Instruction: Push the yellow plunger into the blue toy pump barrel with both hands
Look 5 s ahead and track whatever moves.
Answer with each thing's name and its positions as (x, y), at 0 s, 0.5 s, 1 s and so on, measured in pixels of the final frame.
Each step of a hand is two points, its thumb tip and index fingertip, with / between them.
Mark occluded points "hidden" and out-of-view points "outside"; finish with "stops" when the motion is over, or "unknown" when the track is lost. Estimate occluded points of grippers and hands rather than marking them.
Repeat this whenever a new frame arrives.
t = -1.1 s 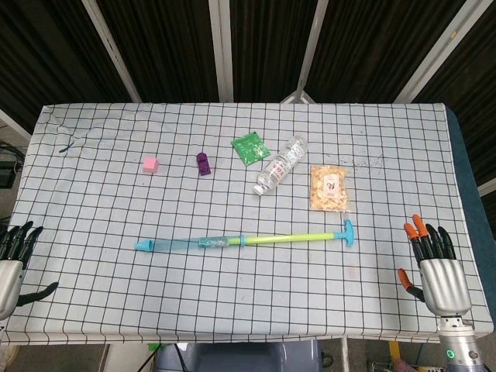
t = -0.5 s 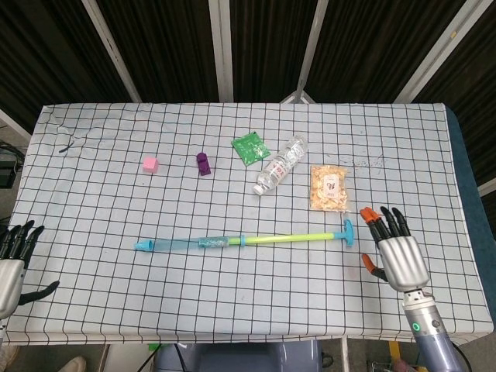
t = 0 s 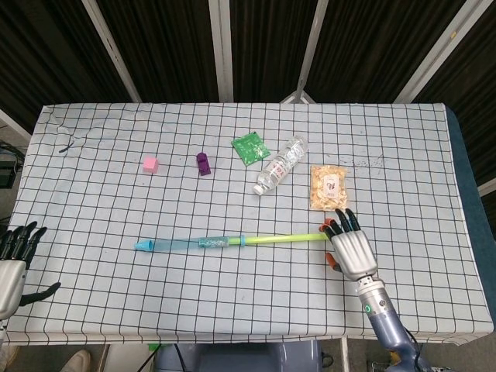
left robot hand: (60, 284)/(46, 229) (62, 284)/(48, 229) (62, 283)/(49, 228) (63, 283)/(49, 228) (65, 283)/(52, 228) (73, 278)/(64, 224) (93, 265)/(89, 216) (126, 244)/(126, 210) (156, 243)/(160, 217) (166, 246)/(169, 224) (168, 245)/(171, 226)
right robot hand: (328, 254)/(321, 229) (328, 246)/(323, 226) (327, 243)/(324, 228) (328, 243)/(326, 231) (328, 244)/(326, 232) (330, 246)/(329, 235) (333, 248)/(333, 237) (333, 250)/(333, 238) (334, 250)/(334, 239) stops

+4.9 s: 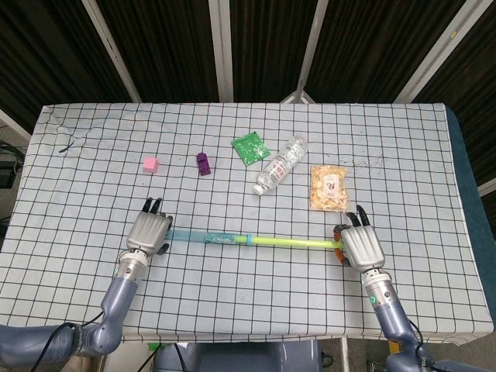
blue toy pump with yellow plunger: (253, 240) (252, 242) (249, 241) (247, 243) (242, 245) (238, 247) (235, 248) (232, 248) (231, 250) (235, 255) (236, 256)
left robot hand: (168, 245)/(171, 225) (167, 245)/(169, 226) (164, 242)/(166, 224) (166, 245)/(169, 226) (169, 246)/(172, 228) (174, 249)/(177, 230) (179, 250)/(182, 231) (182, 250)/(185, 231) (184, 251)/(185, 232) (183, 260)/(190, 221) (177, 264)/(186, 222)
right robot hand: (337, 250)/(337, 239) (336, 251)/(336, 240) (333, 251)/(333, 240) (326, 255)/(326, 243) (313, 256)/(313, 244) (299, 257)/(298, 245) (289, 258)/(287, 246) (283, 259)/(280, 247) (281, 260)/(278, 248) (287, 258)/(273, 223) (305, 262)/(291, 221)

